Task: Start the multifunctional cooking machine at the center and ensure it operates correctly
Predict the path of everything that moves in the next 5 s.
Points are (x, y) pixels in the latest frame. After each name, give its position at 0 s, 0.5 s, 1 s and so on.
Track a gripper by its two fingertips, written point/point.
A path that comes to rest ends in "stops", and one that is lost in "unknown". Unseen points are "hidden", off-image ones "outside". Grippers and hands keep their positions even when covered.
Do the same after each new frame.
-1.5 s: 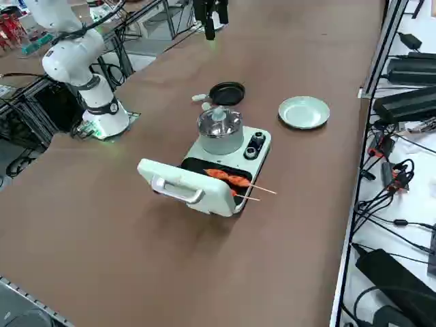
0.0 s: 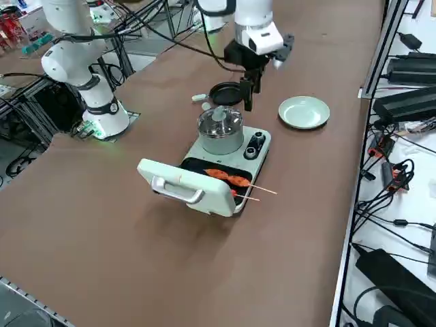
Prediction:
gripper: (248, 110)/(257, 93) (263, 123)/(269, 107) (257, 133)/(265, 118) (253, 134)/(263, 121) (252, 135)/(263, 124) (252, 136)/(265, 125) (253, 141)/(265, 131) (253, 141)/(265, 132) (254, 141)/(263, 134) stops

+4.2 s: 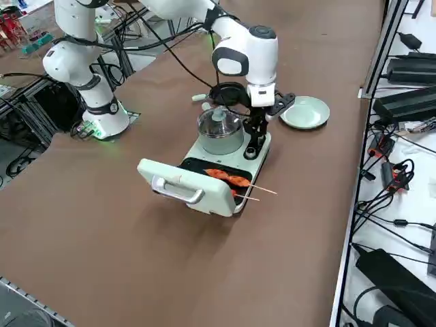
gripper: (255, 140)/(262, 135) (256, 140)/(262, 135) (257, 141)/(261, 134) (257, 140)/(260, 133) (258, 140)/(258, 133) (259, 140)/(257, 133) (260, 140)/(256, 133) (261, 140)/(255, 134) (261, 140)/(255, 134) (264, 145)/(254, 133) (266, 131)/(258, 112)

